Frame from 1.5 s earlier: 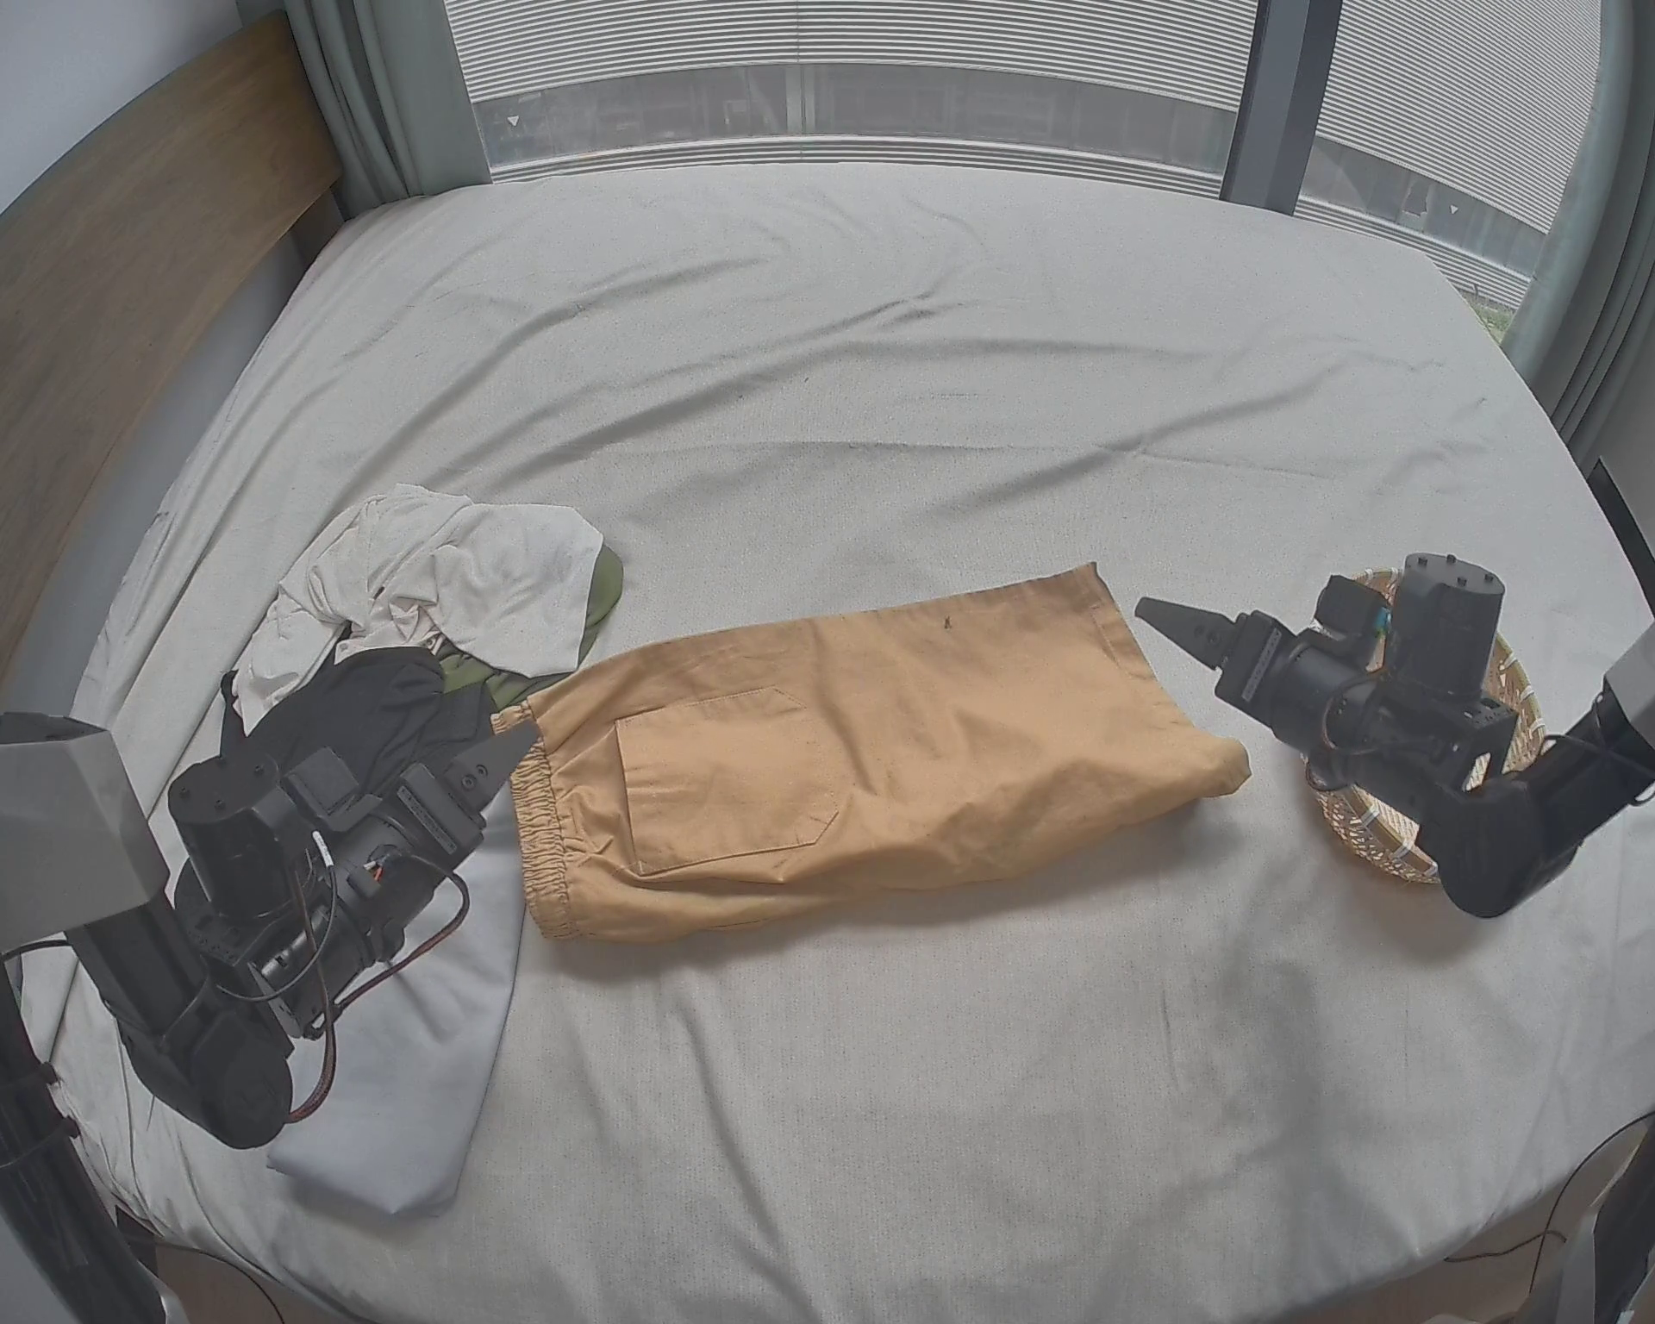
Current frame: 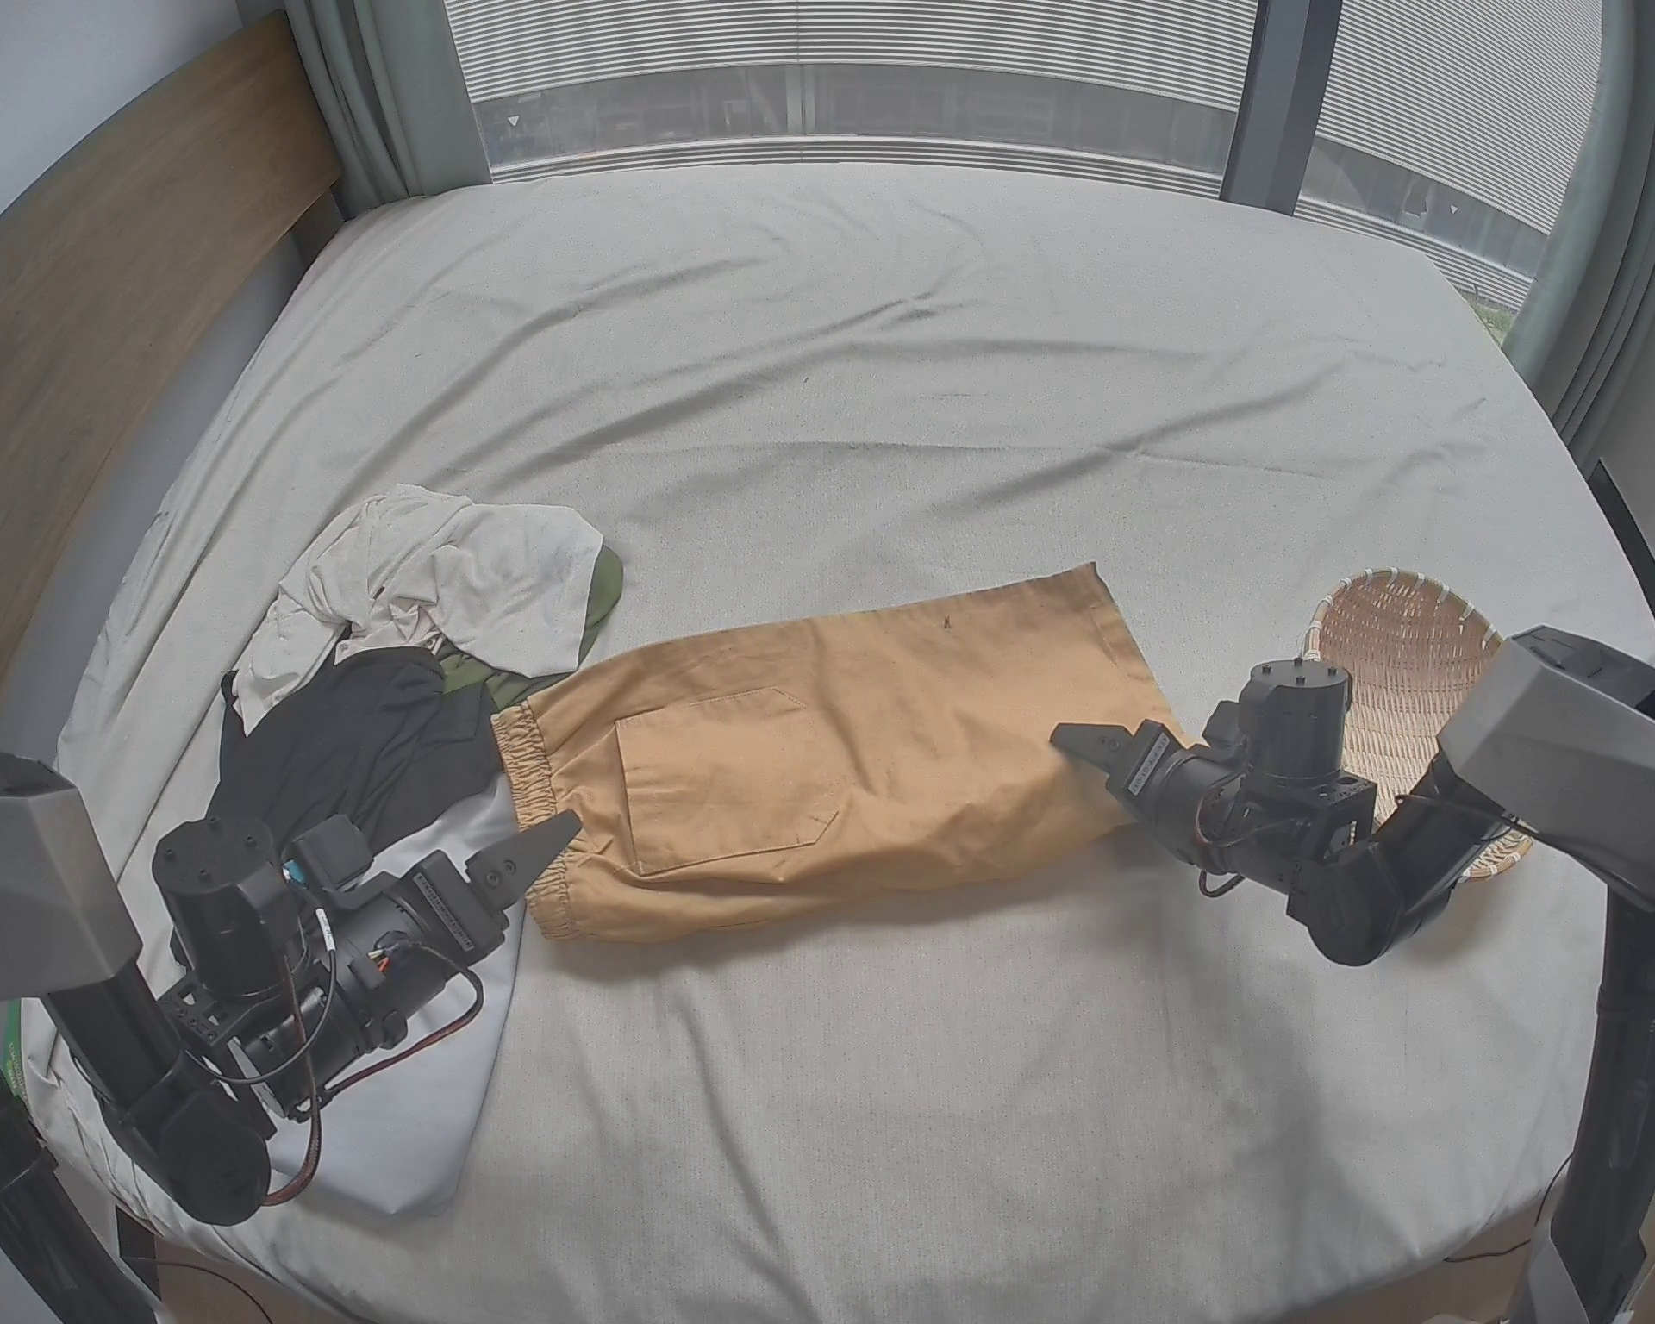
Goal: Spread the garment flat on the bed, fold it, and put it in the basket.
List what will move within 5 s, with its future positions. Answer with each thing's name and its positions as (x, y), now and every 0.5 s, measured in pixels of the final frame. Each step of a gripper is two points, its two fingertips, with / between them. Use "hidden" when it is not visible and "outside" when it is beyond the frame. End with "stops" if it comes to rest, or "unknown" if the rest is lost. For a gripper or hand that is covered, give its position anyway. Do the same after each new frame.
tan shorts: (869, 755) (877, 773) (946, 820) (955, 835) (958, 839) (959, 840) (954, 846) (940, 857) (921, 872) (901, 887) (944, 874)
robot's left gripper: (496, 875)/(572, 821) (495, 882)/(572, 828) (534, 906)/(612, 858) (589, 939)/(671, 896) (608, 923)/(690, 883) (624, 882)/(703, 841) (655, 869)/(664, 864) (572, 902)/(582, 896) (495, 899)/(504, 893) (628, 857)/(639, 853) (779, 782)/(790, 777)
robot's right gripper: (1061, 737)/(1111, 786) (1102, 792)/(1106, 796) (1191, 835)/(1196, 838) (1179, 831)/(1247, 881) (1259, 826)/(1320, 878) (1305, 797)/(1355, 851) (1309, 785)/(1357, 841) (1311, 760)/(1356, 819) (1303, 757)/(1348, 816) (1299, 750)/(1340, 815) (1306, 760)/(1338, 828)

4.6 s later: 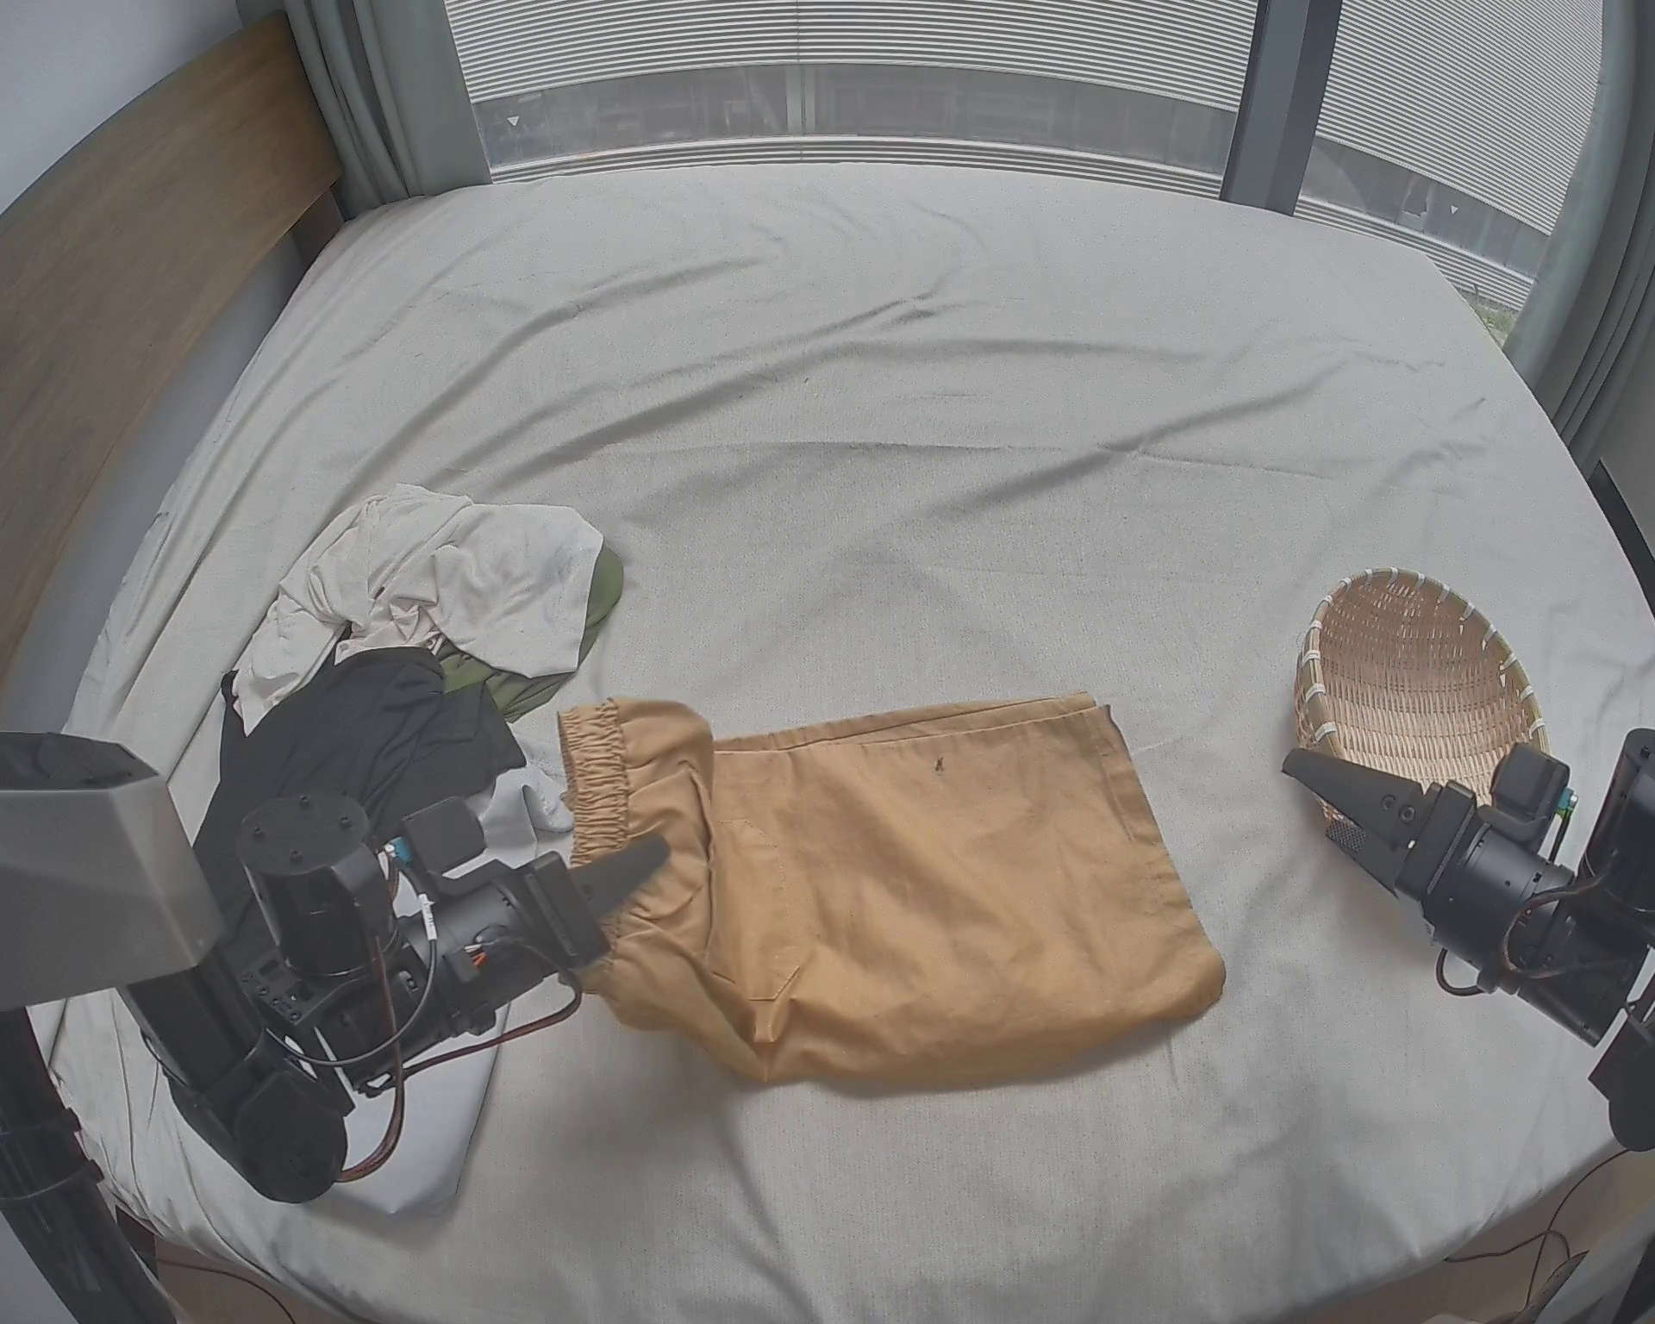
tan shorts: (897, 890) (956, 870) (998, 858) (1010, 866) (1015, 883) stops
robot's left gripper: (664, 841)/(675, 837) (807, 776)/(819, 772) (968, 742)/(982, 737) (1053, 780)/(1066, 776) (1033, 804)/(1092, 789) (982, 830)/(1094, 816) (865, 830)/(985, 817) (606, 793)/(711, 801) (525, 809)/(622, 824) (518, 815)/(613, 833) (520, 817)/(618, 842)
robot's right gripper: (1298, 751)/(1336, 817) (1305, 765)/(1337, 833) (1306, 775)/(1336, 845) (1311, 770)/(1339, 842) (1324, 762)/(1346, 834) (1316, 781)/(1341, 851) (1290, 812)/(1318, 875) (1207, 898)/(1252, 949) (1166, 960)/(1223, 1008) (1152, 991)/(1214, 1039) (1138, 974)/(1199, 1029)

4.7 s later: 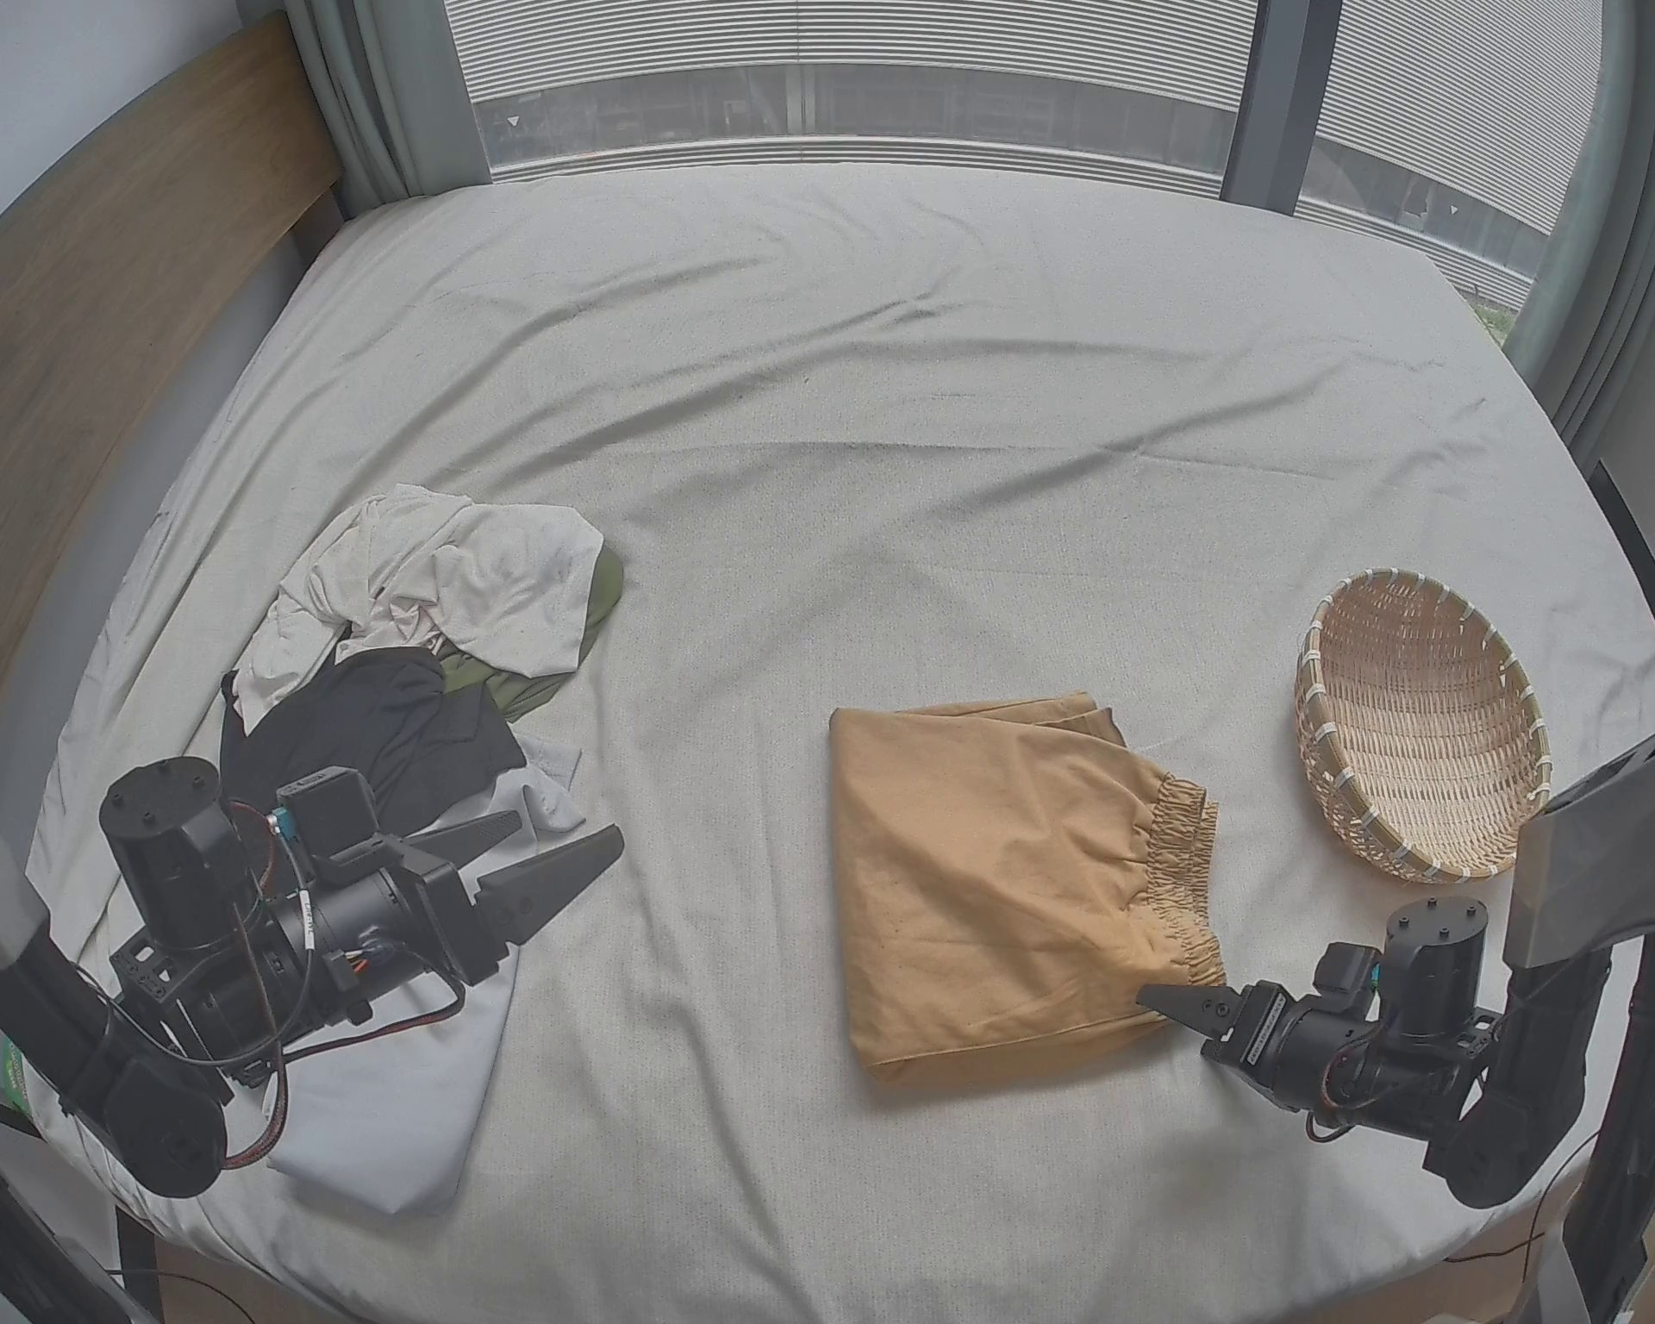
tan shorts: (1019, 884) (1015, 884) (1011, 884) (1009, 880) (1000, 883) (998, 895) (1053, 834) (1121, 755) (1189, 675) (1296, 613) (1386, 582)
robot's left gripper: (517, 816)/(615, 839) (520, 809)/(618, 837) (523, 814)/(621, 843) (530, 829)/(628, 858) (531, 835)/(629, 864) (537, 848)/(636, 879) (543, 859)/(642, 892) (547, 871)/(647, 904) (547, 871)/(647, 904) (552, 878)/(653, 916) (553, 886)/(654, 925)
robot's right gripper: (1147, 987)/(1209, 1038) (1119, 953)/(1178, 1008) (1075, 908)/(1131, 961) (1090, 915)/(1128, 951) (1092, 915)/(1104, 925) (1078, 889)/(1090, 893) (1100, 820)/(1111, 819) (1149, 731)/(1156, 731) (1265, 604)/(1273, 608) (1376, 542)/(1385, 549) (1454, 514)/(1463, 521)

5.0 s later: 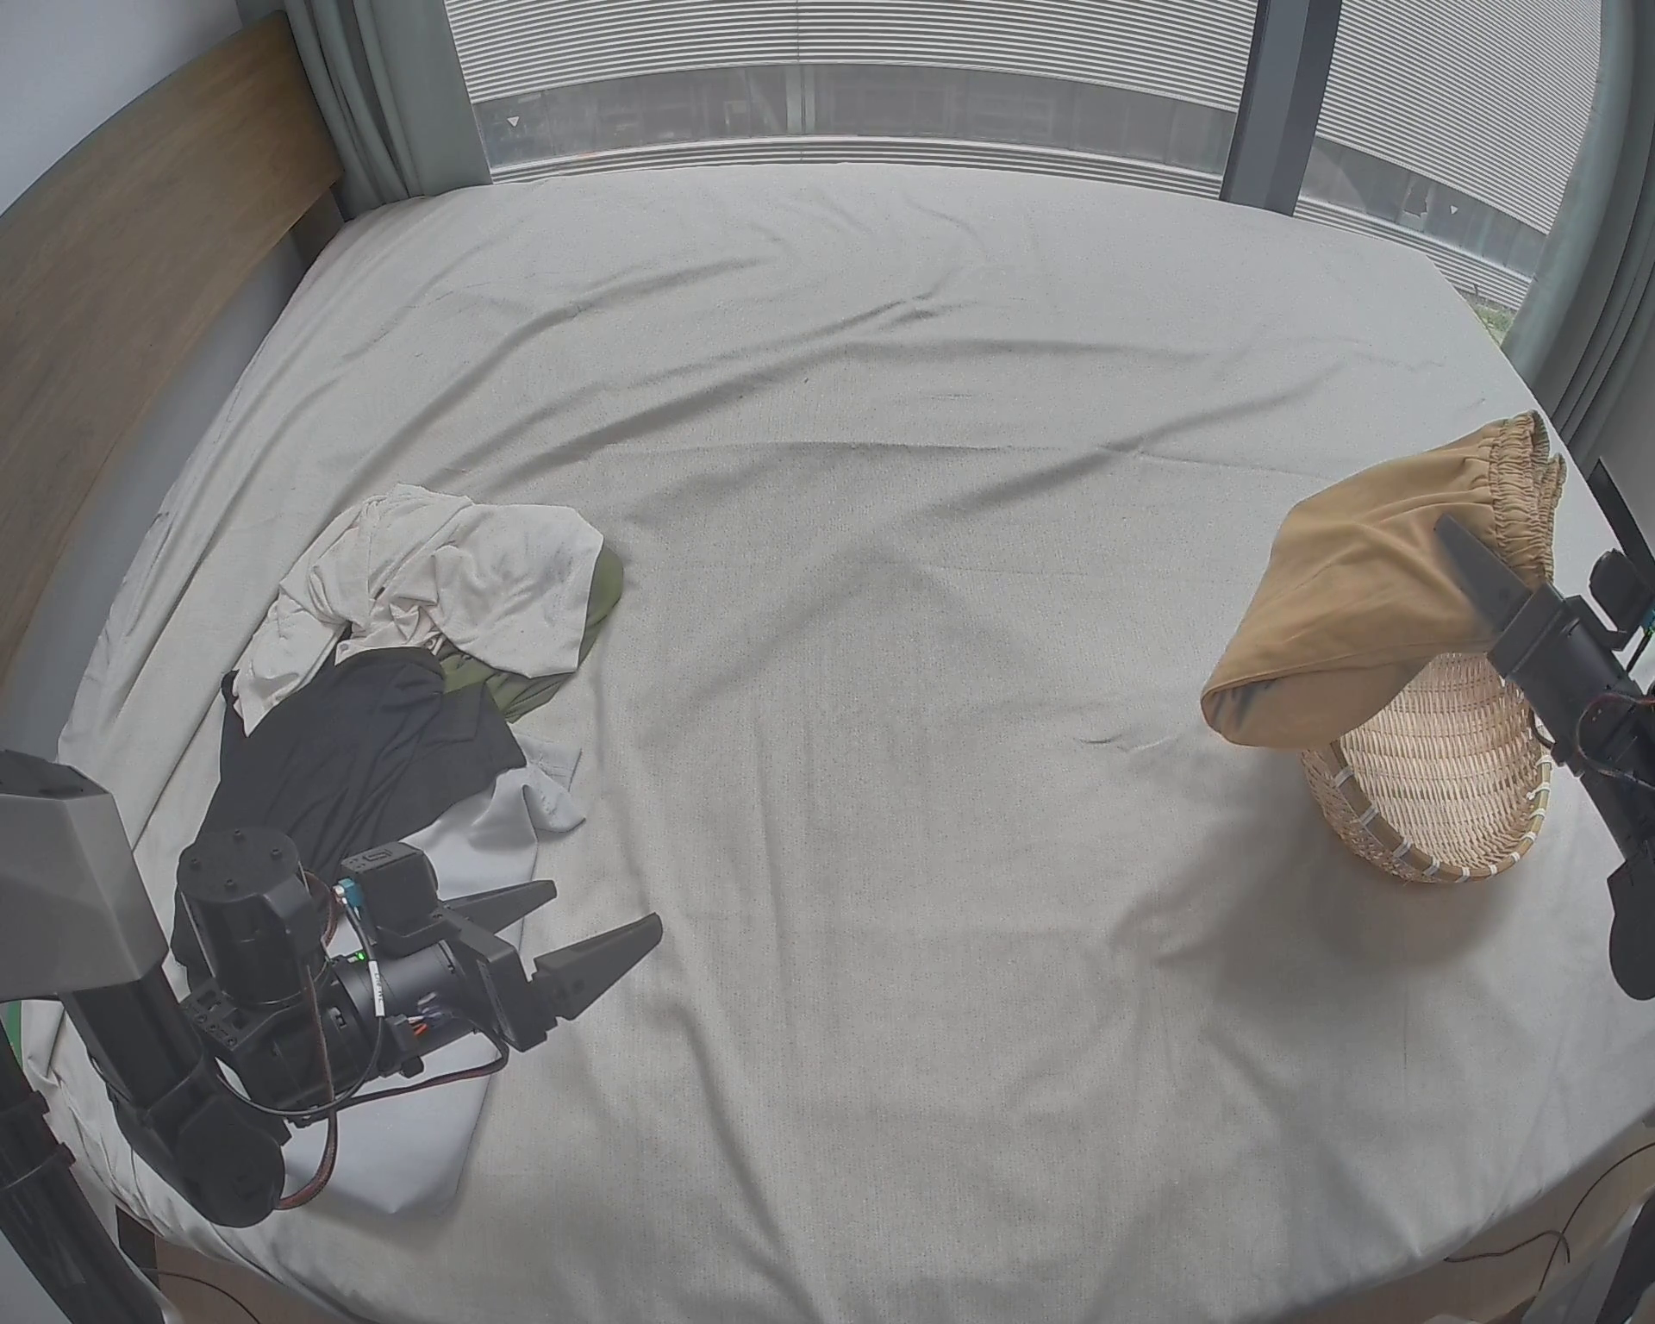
tan shorts: (1386, 582) (1430, 600) (1430, 663) (1428, 718) stops
robot's left gripper: (553, 886)/(654, 925) (553, 888)/(654, 927) (553, 887)/(655, 927) (553, 887)/(654, 926) (550, 875)/(651, 915) (457, 826)/(555, 884) (325, 918)/(400, 978) (245, 1099)/(306, 1205) (151, 1126)/(231, 1229) (80, 1093)/(192, 1167) (30, 1085)/(140, 1132)
robot's right gripper: (1454, 514)/(1463, 521) (1485, 543)/(1498, 548) (1462, 572)/(1517, 587) (1450, 564)/(1515, 579) (1313, 679)/(1380, 661) (1301, 824)/(1369, 762) (1429, 909)/(1487, 841) (1506, 1099)/(1567, 1023) (1568, 1096)/(1648, 1048) (1560, 1106)/(1645, 1048) (1558, 1108)/(1643, 1049)

